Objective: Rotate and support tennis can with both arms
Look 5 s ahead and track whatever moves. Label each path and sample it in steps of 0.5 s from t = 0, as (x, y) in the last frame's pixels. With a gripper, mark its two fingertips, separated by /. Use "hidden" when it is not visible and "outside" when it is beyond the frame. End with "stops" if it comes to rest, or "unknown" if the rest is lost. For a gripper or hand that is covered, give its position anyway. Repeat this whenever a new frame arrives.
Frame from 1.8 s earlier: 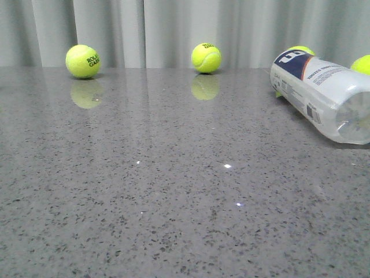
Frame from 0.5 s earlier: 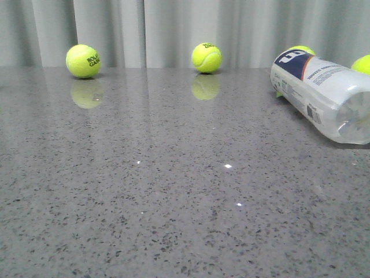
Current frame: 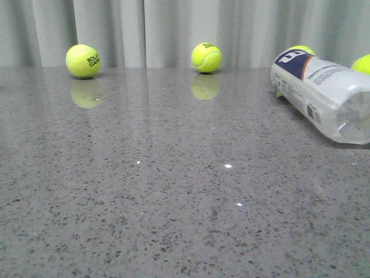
Wilson tennis ball can: (324, 94) (321, 86) (319, 79) (317, 71) (266, 83) (226, 92) (226, 90) (223, 84) (218, 74) (216, 70) (215, 68)
robot's right gripper: outside outside (294, 72)/(337, 86) (281, 54)/(313, 63) (220, 74)/(221, 59) (210, 100)/(207, 81) (215, 73)/(210, 53) (229, 1)/(229, 1) outside outside outside

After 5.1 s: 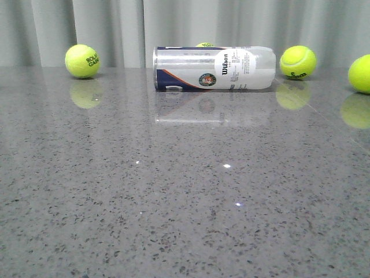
Wilson tennis ball can: (214, 68) (214, 68) (214, 68) (214, 67) (214, 68) (214, 67) (214, 68) (214, 68) (216, 62) (219, 24) (167, 8)
robot's left gripper: outside outside outside (32, 10)/outside (116, 29)/(136, 4) (142, 47)/(162, 25) (146, 51)/(168, 33) (156, 63)/(177, 48) (171, 52)/(173, 50) outside outside

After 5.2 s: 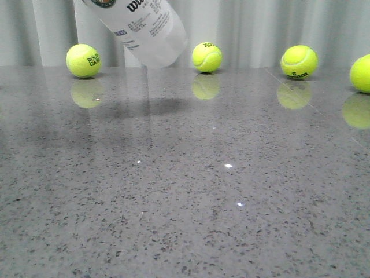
Wilson tennis ball can: (131, 13) (132, 29) (132, 44) (135, 48) (160, 47) stops

